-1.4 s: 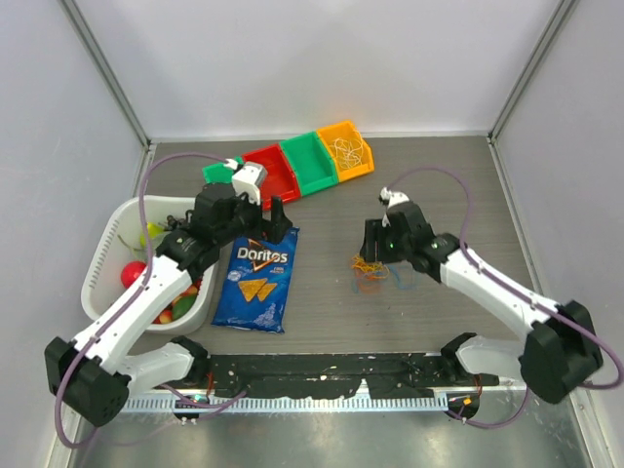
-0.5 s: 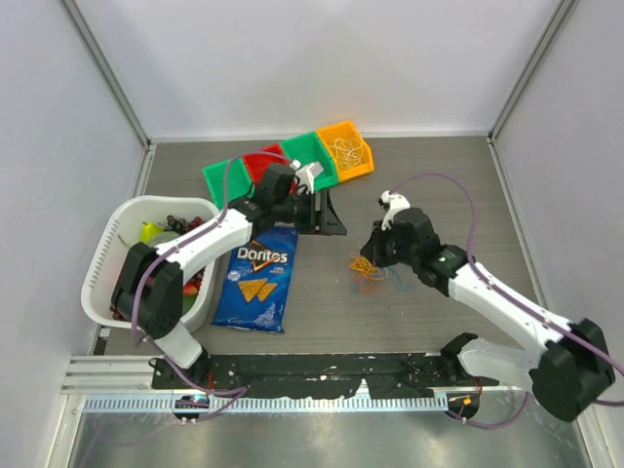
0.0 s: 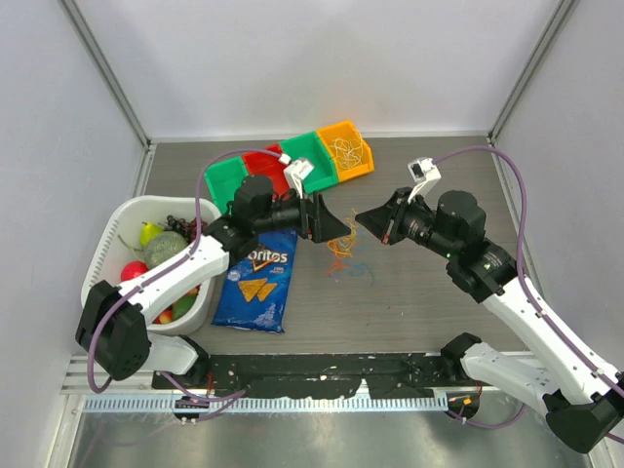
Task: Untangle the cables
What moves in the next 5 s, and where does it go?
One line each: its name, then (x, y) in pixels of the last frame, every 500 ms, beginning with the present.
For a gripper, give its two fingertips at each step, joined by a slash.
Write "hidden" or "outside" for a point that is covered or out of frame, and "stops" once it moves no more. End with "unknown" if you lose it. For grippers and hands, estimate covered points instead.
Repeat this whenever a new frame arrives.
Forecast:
yellow cable: (343, 237) (344, 242) (345, 247) (346, 251) (340, 236) (364, 171) (366, 148) (348, 160) (349, 160) (355, 152) (390, 127)
blue cable: (361, 270) (357, 267) (353, 264) (349, 261) (372, 247) (358, 213) (355, 205) (359, 217) (359, 218) (349, 217) (335, 232)
coiled blue cable: (343, 270) (343, 283) (343, 296) (342, 310) (340, 308) (333, 302) stops
yellow-orange cable: (340, 248) (342, 258) (344, 269) (346, 279) (341, 276) (332, 282) (334, 283) (344, 281) stops
red-orange cable: (337, 265) (342, 271) (346, 277) (351, 283) (345, 282) (342, 279) (347, 278) (358, 279) stops
robot's left gripper: (336, 221)/(350, 229) (339, 234)/(352, 237) (335, 238)/(350, 241) (332, 213)/(345, 227) (336, 222)/(351, 229) (344, 248)/(363, 252) (329, 241)/(353, 247) (322, 210)/(345, 226) (360, 206)/(374, 215) (362, 221)/(362, 221) (339, 254)/(340, 254)
robot's right gripper: (358, 216)/(358, 216) (347, 212)/(347, 212) (385, 168)/(385, 168) (352, 219)/(352, 219) (339, 201)/(339, 201) (363, 110)/(363, 110) (389, 97)/(389, 97) (366, 124)/(366, 124) (367, 123)/(367, 123) (380, 121)/(380, 121) (416, 86)/(416, 86)

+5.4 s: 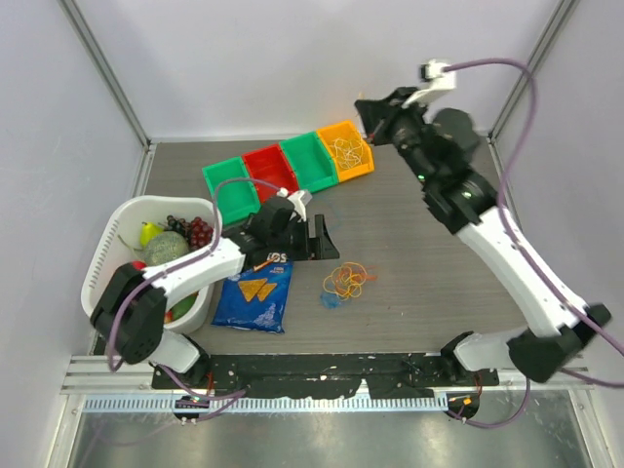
yellow cable: (367, 131) (334, 152) (318, 158) (310, 162) stops
blue cable: (335, 229) (338, 228) (338, 227) (338, 227) (338, 227) (338, 227) (339, 229) (340, 226) (341, 221) (349, 174) (425, 127)
coiled blue cable: (331, 299) (331, 299) (331, 299) (331, 299) (331, 299) (331, 299) (331, 299) (331, 299) (331, 299) (333, 296) (341, 270)
yellow-orange cable: (345, 281) (345, 281) (345, 281) (345, 281) (345, 281) (345, 281) (345, 281) (345, 279) (344, 277) (342, 273) (337, 251)
red-orange cable: (362, 277) (362, 275) (362, 275) (362, 275) (362, 275) (362, 275) (362, 275) (359, 273) (357, 272) (353, 266) (335, 246)
robot's left gripper: (317, 255)/(339, 254) (266, 172)/(301, 178) (247, 175)/(285, 181) (244, 170)/(281, 176) (250, 173)/(287, 179) (260, 178)/(295, 184) (263, 181)/(298, 187) (298, 190)/(327, 198) (333, 203)/(351, 213) (343, 221)/(354, 225) (338, 235)/(348, 238)
robot's right gripper: (361, 101)/(361, 101) (334, 129)/(334, 129) (314, 133)/(314, 133) (299, 144)/(308, 144) (327, 183)/(343, 181) (340, 210)/(357, 206) (344, 202)/(344, 202) (347, 150)/(347, 150) (333, 173)/(333, 173) (344, 120)/(344, 120) (464, 22)/(464, 22)

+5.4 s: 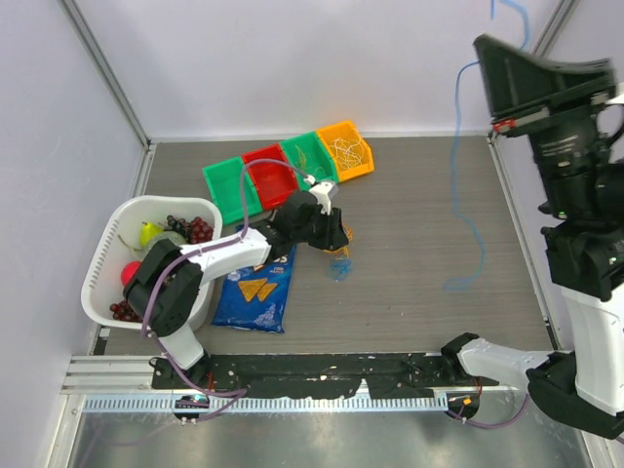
blue cable: (466, 161) (424, 164) (380, 148) (311, 111) (281, 120) (274, 126) (270, 126) (268, 133) (267, 142) (267, 139) (270, 159)
robot's left gripper: (336, 237)/(347, 240) (324, 208)/(348, 220) (284, 191)/(317, 201) (256, 184)/(293, 189) (250, 182)/(288, 186) (248, 182)/(286, 185) (246, 181)/(284, 184) (237, 178)/(276, 179) (216, 174)/(255, 171) (212, 175)/(252, 171) (210, 174)/(249, 170)
robot's right gripper: (472, 32)/(472, 32) (405, 128)/(405, 128) (377, 66)/(377, 66) (318, 29)/(318, 29) (277, 59)/(277, 59) (257, 52)/(257, 52) (258, 50)/(258, 50) (256, 91)/(256, 91) (262, 121)/(262, 121) (260, 79)/(260, 79) (263, 142)/(263, 142)

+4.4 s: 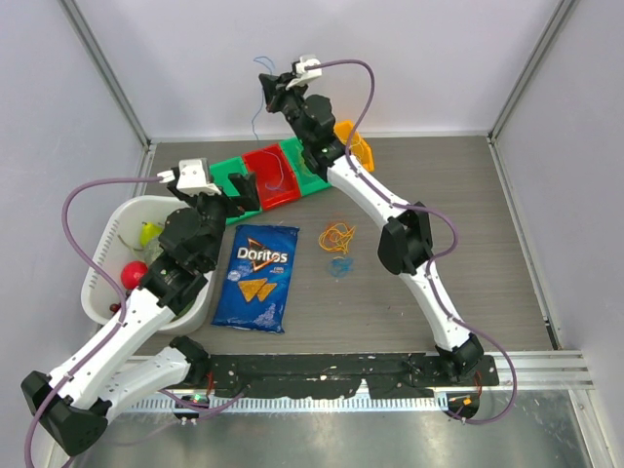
blue cable: (266, 137) (269, 157) (272, 177) (271, 179) (269, 178) (268, 177) (267, 176) (270, 179) stops
robot's right gripper: (259, 77)/(259, 77) (262, 132)/(262, 132) (268, 153)/(268, 153) (268, 170)/(268, 170) (263, 176)/(273, 173) (271, 187)/(283, 184) (265, 158)/(265, 158) (267, 175)/(278, 172) (265, 164)/(287, 158) (270, 189)/(280, 188) (277, 206)/(286, 207)

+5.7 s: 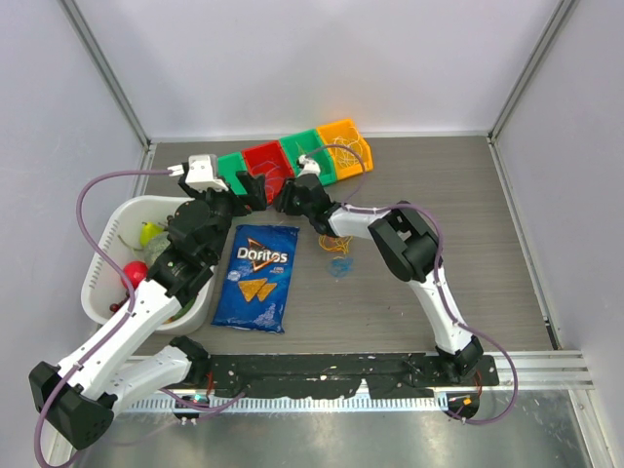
yellow cable: (304, 159) (304, 158) (304, 157) (303, 156) (303, 156) (304, 156) (306, 156) (313, 157) hidden (317, 158) (317, 158)
blue cable: (271, 178) (271, 178) (270, 176) (270, 175) (267, 166) (266, 162) (269, 169) (279, 174) (283, 176) stops
green bin: (228, 182) (228, 182) (227, 180) (226, 178) (226, 178) (227, 178) (228, 178) (238, 184) (243, 186) stops
red bin: (268, 172) (268, 172) (267, 170) (267, 169) (267, 169) (268, 169) (269, 169) (278, 172) (282, 173) stops
robot's left gripper: (224, 176)/(261, 173) (224, 176)/(261, 173) (224, 176)/(261, 173) (224, 176)/(261, 173) (223, 176)/(260, 172) (222, 176)/(259, 172) (221, 176)/(258, 172) (222, 176)/(258, 172) (223, 176)/(259, 173) (253, 177)/(287, 177) (287, 191)/(317, 197)
robot's right gripper: (273, 202)/(281, 203) (267, 207)/(275, 207) (264, 204)/(270, 204) (270, 202)/(270, 202) (269, 171)/(269, 171) (281, 174)/(281, 174) (276, 178)/(283, 177) (286, 180)/(294, 179) (285, 169)/(310, 166) (356, 218)/(376, 226) (348, 213)/(364, 224)

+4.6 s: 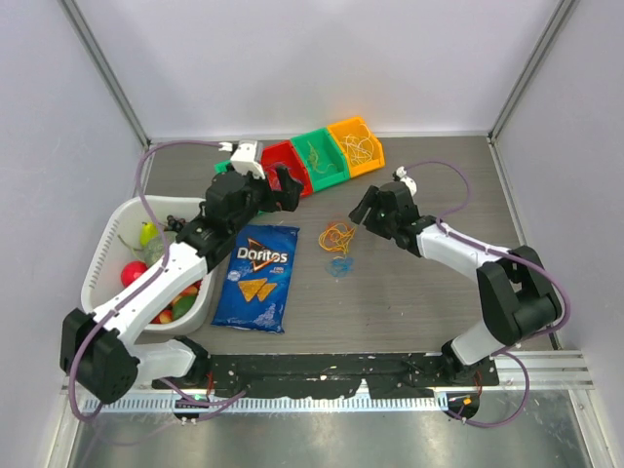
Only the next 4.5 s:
coiled blue cable: (340, 266) (340, 266) (340, 266) (340, 266) (340, 266) (340, 266) (343, 262) (349, 217) (347, 201) (340, 190)
yellow-orange cable: (336, 238) (336, 238) (336, 238) (336, 238) (336, 238) (336, 238) (339, 238) (350, 248) (345, 249) (338, 231)
red-orange cable: (336, 231) (336, 231) (336, 231) (336, 231) (336, 231) (336, 231) (339, 234) (344, 253) (339, 258) (333, 239)
robot's left gripper: (269, 181)/(301, 184) (292, 191)/(321, 197) (299, 198)/(326, 204) (308, 203)/(332, 210) (310, 203)/(335, 211) (311, 205)/(336, 213) (311, 206)/(336, 215) (318, 203)/(340, 217) (330, 207)/(349, 227) (332, 214)/(355, 237)
robot's right gripper: (352, 216)/(371, 225) (347, 216)/(360, 226) (348, 220)/(348, 220) (347, 186)/(352, 189) (341, 253)/(355, 255) (342, 267)/(356, 266) (354, 272)/(354, 272) (359, 206)/(359, 206) (358, 186)/(358, 186) (356, 168)/(356, 168)

